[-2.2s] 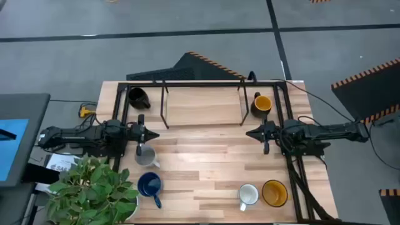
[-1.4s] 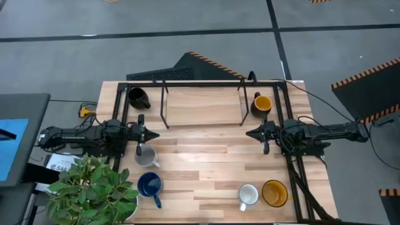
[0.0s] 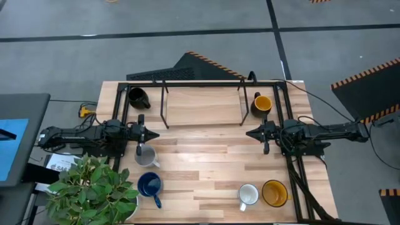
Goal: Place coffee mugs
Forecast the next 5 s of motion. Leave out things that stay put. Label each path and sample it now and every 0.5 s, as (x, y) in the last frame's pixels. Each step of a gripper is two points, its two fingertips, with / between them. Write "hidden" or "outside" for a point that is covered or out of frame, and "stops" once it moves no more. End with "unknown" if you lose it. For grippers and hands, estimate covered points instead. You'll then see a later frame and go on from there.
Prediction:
robot's left gripper: (159, 136)/(159, 136) (159, 136)/(159, 136) (159, 136)/(159, 136) (159, 136)/(159, 136) (159, 136)/(159, 136) (159, 136)/(159, 136) (159, 136)/(159, 136) (159, 136)/(159, 136) (159, 136)/(159, 136) (160, 136)/(160, 136) (154, 122)/(154, 122)

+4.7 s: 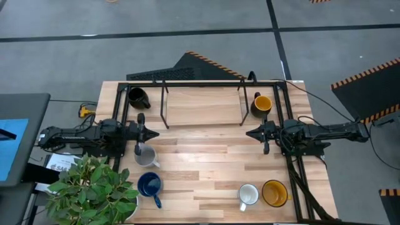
black mug: (139, 98) (139, 98) (139, 98) (138, 99) (138, 100) (137, 101) (133, 97) (134, 94) (153, 97) (172, 99) (178, 98)
robot's left gripper: (159, 134)/(159, 134) (154, 101)/(156, 104) (140, 90)/(145, 94) (138, 96)/(143, 100) (139, 96)/(144, 100) (139, 100)/(143, 104) (139, 100)/(139, 101) (141, 92)/(141, 92) (169, 90)/(169, 90) (186, 102)/(186, 102) (184, 101)/(184, 101)

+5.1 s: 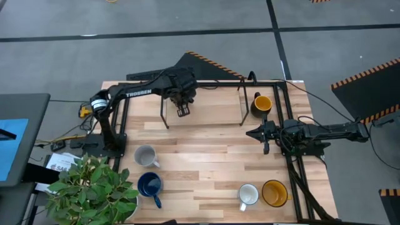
robot's left gripper: (183, 100)/(183, 100) (182, 100)/(182, 100) (184, 101)/(184, 101) (182, 97)/(182, 97) (182, 97)/(183, 98) (181, 96)/(182, 97) (180, 95)/(183, 98) (185, 84)/(188, 88) (197, 80)/(199, 85) (178, 96)/(179, 102) (179, 109)/(178, 115)

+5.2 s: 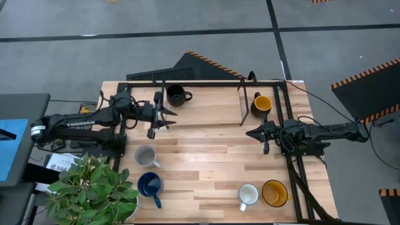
black mug with yellow interior: (261, 106) (261, 106) (261, 106) (261, 106) (261, 106) (261, 107) (258, 96) (254, 78) (228, 90) (207, 102) (204, 101)
robot's left gripper: (177, 115)/(176, 121) (177, 117)/(176, 124) (169, 108)/(169, 114) stops
robot's right gripper: (246, 134)/(246, 133) (249, 126)/(249, 125) (256, 100)/(257, 99) (268, 94)/(276, 93) (265, 101)/(273, 100) (263, 106)/(270, 104) (269, 97)/(270, 96) (271, 70)/(272, 70) (230, 85)/(231, 84) (210, 96)/(211, 95) (210, 91)/(211, 90)

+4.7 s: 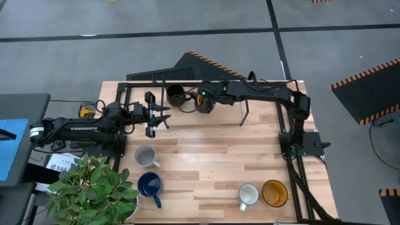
robot's right gripper: (209, 93)/(210, 92) (210, 92)/(211, 91) (208, 93)/(210, 91) (207, 90)/(209, 89) (206, 91)/(209, 88) (205, 91)/(209, 86) (205, 90)/(210, 85) (208, 85)/(213, 79) (222, 95)/(223, 94) (218, 94)/(218, 94) (214, 94)/(214, 94)

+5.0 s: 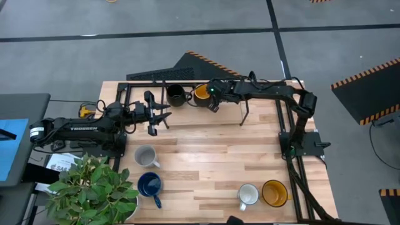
small white mug: (248, 196) (248, 196) (248, 196) (248, 196) (248, 196) (248, 196) (248, 196) (240, 182) (227, 132) (225, 100) (225, 95)
robot's right gripper: (214, 94)/(214, 94) (218, 94)/(218, 94) (223, 122)/(224, 120) (244, 163)/(246, 156) (251, 187)/(253, 177) (250, 192)/(251, 183) (245, 193)/(246, 184) (242, 183)/(242, 181) (221, 114)/(221, 113) (226, 92)/(227, 91) (227, 90)/(227, 89)

